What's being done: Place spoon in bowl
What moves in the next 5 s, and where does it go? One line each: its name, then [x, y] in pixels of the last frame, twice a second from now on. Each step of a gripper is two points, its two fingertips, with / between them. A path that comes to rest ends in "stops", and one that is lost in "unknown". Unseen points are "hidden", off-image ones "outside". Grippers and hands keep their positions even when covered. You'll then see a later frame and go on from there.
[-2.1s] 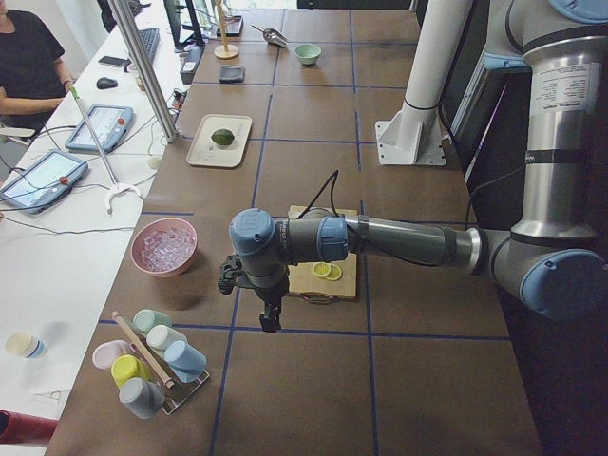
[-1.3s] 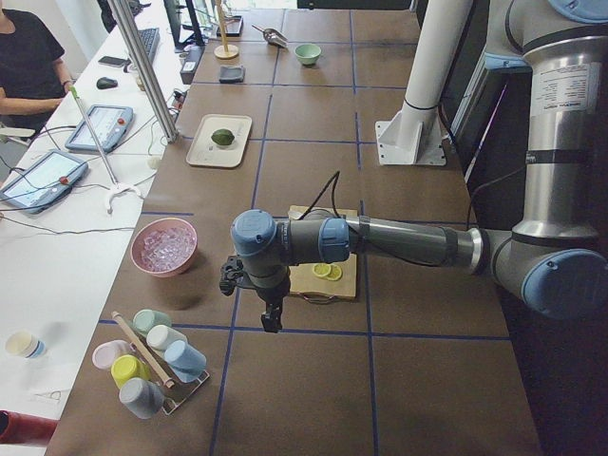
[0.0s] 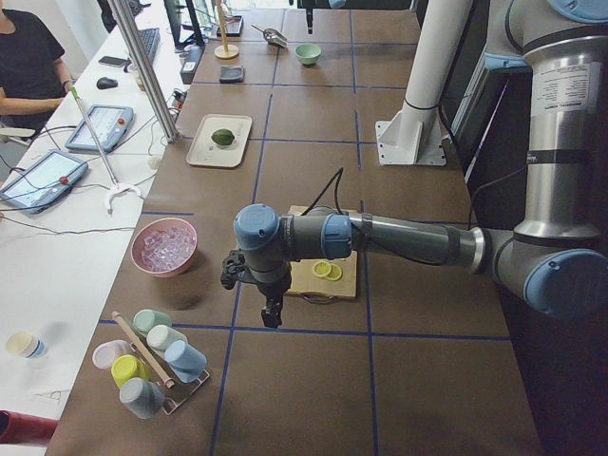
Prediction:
green bowl: [308, 54] [308, 54] [308, 54] [300, 64] [294, 73] [295, 93] [296, 112] [297, 131] stops
robot's left gripper: [278, 323]/[286, 290] [277, 321]/[286, 288] [277, 320]/[286, 287] [277, 319]/[286, 287] [276, 317]/[285, 285] [276, 316]/[285, 284] [275, 315]/[284, 283] [275, 314]/[284, 282] [273, 281]/[283, 253] [286, 239]/[296, 215] [293, 220]/[305, 202]
robot's right gripper: [315, 37]/[315, 30] [314, 49]/[314, 41] [311, 54]/[312, 47] [307, 54]/[307, 53] [299, 72]/[299, 72] [304, 104]/[304, 104] [303, 120]/[304, 120] [301, 125]/[302, 124] [297, 114]/[301, 108] [288, 73]/[294, 68] [291, 54]/[295, 48]

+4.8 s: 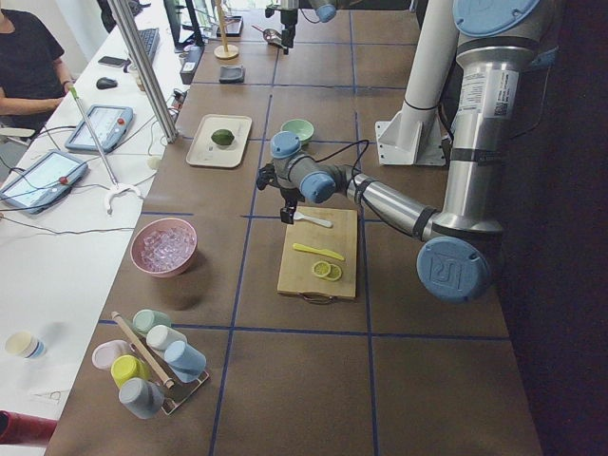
white spoon: [313, 219] [313, 219] [313, 219] [313, 220] [313, 220] [310, 196] [306, 164] [305, 151] [305, 142] [305, 133] [305, 133]
robot's left gripper: [291, 224]/[302, 204] [296, 223]/[307, 207] [299, 225]/[307, 212] [301, 225]/[307, 215] [306, 225]/[310, 217] [309, 213]/[311, 210] [303, 169]/[304, 167] [305, 137]/[305, 134] [302, 129]/[303, 127] [302, 131]/[303, 127] [289, 137]/[294, 124]

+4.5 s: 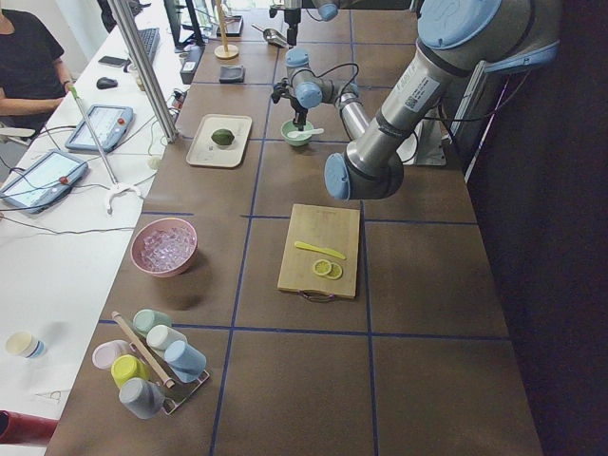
robot's left gripper: [302, 131]/[303, 127] [289, 138]/[293, 124] [265, 184]/[273, 168] [236, 250]/[250, 228] [241, 305]/[251, 273] [255, 327]/[258, 291] [261, 323]/[263, 288] [271, 322]/[272, 287] [271, 318]/[272, 283] [270, 313]/[272, 279] [270, 308]/[274, 275]
robot's right gripper: [294, 56]/[297, 49] [293, 50]/[297, 44] [294, 32]/[296, 25] [302, 20]/[301, 12] [306, 15]/[305, 8] stops

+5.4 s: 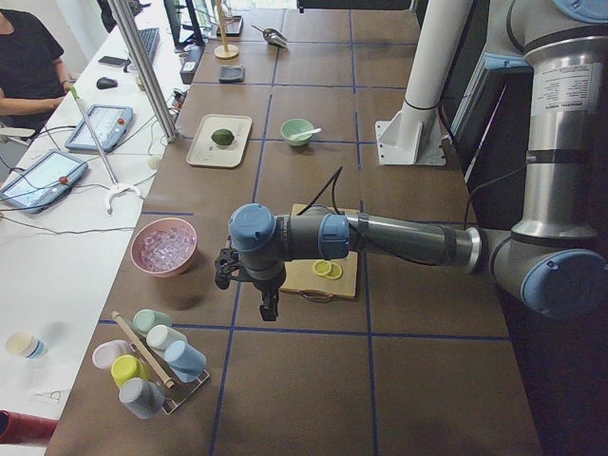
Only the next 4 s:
robot's left gripper: [274, 315]/[278, 280] [276, 317]/[279, 283] [281, 322]/[283, 287] [285, 327]/[287, 293] [282, 324]/[286, 290] [281, 329]/[285, 295] stops

